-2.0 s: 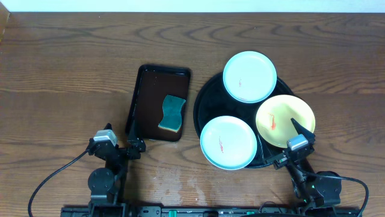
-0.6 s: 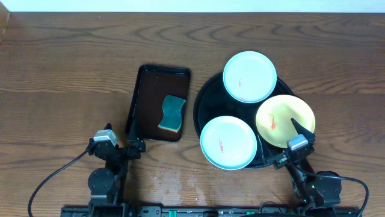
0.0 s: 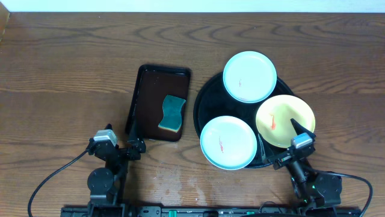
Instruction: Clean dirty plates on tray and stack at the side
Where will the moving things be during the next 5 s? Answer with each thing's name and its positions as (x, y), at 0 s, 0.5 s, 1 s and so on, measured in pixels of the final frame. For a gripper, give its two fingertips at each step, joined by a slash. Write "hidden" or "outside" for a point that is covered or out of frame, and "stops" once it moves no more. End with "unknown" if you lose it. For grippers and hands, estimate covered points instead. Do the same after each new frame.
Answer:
green and yellow sponge: (172, 113) (172, 113) (172, 113) (172, 113) (172, 113) (172, 113) (170, 114) (170, 114) (170, 115) (168, 114) (215, 104)
light blue plate: (229, 143) (229, 143) (229, 143) (229, 143) (229, 143) (228, 142) (225, 135) (232, 125) stops
robot's left gripper: (113, 119)/(139, 119) (117, 108)/(145, 109) (137, 105)/(160, 101) (164, 108)/(183, 107) (179, 107)/(180, 107) (169, 103)/(182, 103) (166, 106)/(183, 106) (167, 105)/(184, 104) (176, 111)/(178, 111) (173, 107)/(175, 107) (223, 99)/(225, 100)
robot's right gripper: (260, 134)/(291, 120) (269, 118)/(302, 106) (256, 107)/(284, 99) (253, 112)/(280, 105) (255, 118)/(278, 113) (249, 137)/(264, 138) (248, 135)/(248, 135) (258, 124)/(258, 124) stops

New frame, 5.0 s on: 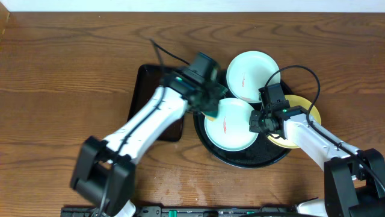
green and yellow sponge: (215, 104) (239, 122) (241, 121) (242, 121) (232, 119) (214, 116) (192, 117) (171, 117) (165, 117) stops
light blue plate: (232, 125) (232, 125) (232, 123) (233, 120) (232, 119) (229, 118) (230, 119) (230, 121) (242, 110) (244, 102) (242, 101)
yellow plate: (291, 121) (291, 121) (292, 125) (292, 128) (291, 131) stops
light blue plate: (253, 77) (253, 77) (260, 78) (266, 79) stops
robot's left gripper: (223, 99)/(225, 100) (246, 122)/(248, 122) (215, 120)/(217, 120) (240, 113)/(241, 112) (248, 125)/(249, 125) (214, 112)/(215, 112) (193, 92)/(195, 92) (163, 107)/(173, 105) (152, 92)/(177, 90) (147, 92)/(174, 89) (147, 92)/(175, 89)
robot's right gripper: (258, 124)/(258, 124) (258, 124)/(258, 124) (255, 125)/(255, 125) (258, 125)/(258, 125) (260, 124)/(260, 124) (256, 124)/(256, 124) (257, 125)/(257, 125) (257, 125)/(257, 125) (273, 107)/(273, 107) (273, 95)/(273, 95) (265, 97)/(265, 97)

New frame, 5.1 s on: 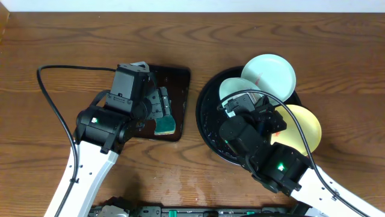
light blue plate: (242, 101) (242, 101) (242, 101) (240, 100) (237, 99) (239, 98) (248, 98) (262, 94) (297, 99) (332, 105) (348, 107)
robot's right gripper: (265, 97)/(265, 97) (264, 98)/(264, 98) (264, 98)/(264, 98) (264, 99)/(264, 99) (264, 95)/(264, 95) (257, 96)/(257, 96) (261, 96)/(261, 96) (296, 93)/(296, 93) (376, 118)/(376, 118) (366, 112)/(374, 126) (319, 113)/(333, 123)

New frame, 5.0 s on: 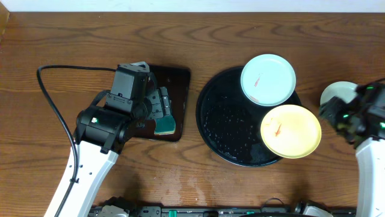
green and yellow sponge: (165, 117) (165, 117) (165, 117) (165, 117) (165, 117) (165, 117) (165, 117) (165, 117) (168, 115) (192, 111) (230, 118)
yellow plate: (291, 131) (291, 131) (289, 127) (269, 119) (247, 123) (242, 127) stops
light blue plate: (268, 80) (268, 80) (266, 76) (262, 75) stops
robot's left gripper: (147, 92)/(175, 89) (147, 92)/(175, 89) (147, 92)/(175, 89) (147, 92)/(175, 89) (147, 92)/(175, 89) (149, 94)/(174, 91) (162, 111)/(178, 107) (169, 113)/(171, 113) (171, 104)/(173, 104) (199, 104)/(201, 104) (245, 120)/(247, 120)
robot's right gripper: (321, 109)/(334, 120) (318, 134)/(326, 139) (316, 138)/(317, 139) (302, 126)/(302, 126) (271, 128)/(273, 128) (267, 120)/(278, 121) (267, 120)/(278, 120) (267, 121)/(277, 121) (272, 121)/(280, 122) (266, 126)/(266, 126) (265, 126)/(265, 126)

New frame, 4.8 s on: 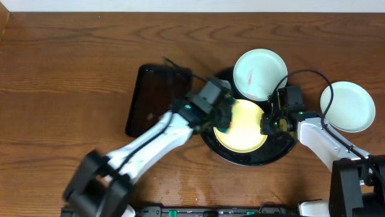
green and yellow sponge: (226, 115) (238, 124) (223, 118) (239, 120) (232, 120) (219, 117) (233, 117) (224, 122) (212, 117) (179, 101) (158, 113)
yellow plate: (241, 126) (240, 125) (237, 124) (236, 124) (236, 124) (233, 123) stops
robot's left gripper: (237, 112)/(238, 112) (245, 123)/(247, 123) (224, 115)/(225, 115) (251, 117)/(253, 117) (241, 123)/(243, 123) (218, 114)/(219, 114) (245, 112)/(248, 112) (236, 125)/(238, 125) (212, 115)/(214, 115) (184, 90)/(187, 90) (155, 105)/(167, 103)
robot's right gripper: (265, 126)/(265, 126) (265, 127)/(265, 127) (262, 128)/(262, 128) (262, 128)/(262, 128) (262, 128)/(262, 128) (258, 128)/(258, 128) stops

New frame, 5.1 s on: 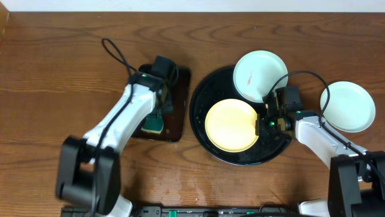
yellow plate: (232, 125) (248, 116) (251, 113) (239, 113) (238, 113) (241, 111) (245, 109) (255, 107) (312, 99) (346, 100) (343, 101)
robot's left gripper: (153, 103)/(170, 100) (147, 92)/(174, 88) stops
robot's right gripper: (258, 128)/(258, 128) (278, 114)/(278, 114) (281, 108)/(281, 108) (265, 106)/(265, 106) (262, 108)/(262, 108) (266, 107)/(266, 107) (268, 105)/(268, 105) (285, 107)/(285, 107) (343, 113)/(343, 113) (365, 125)/(365, 126) (334, 87)/(342, 94)

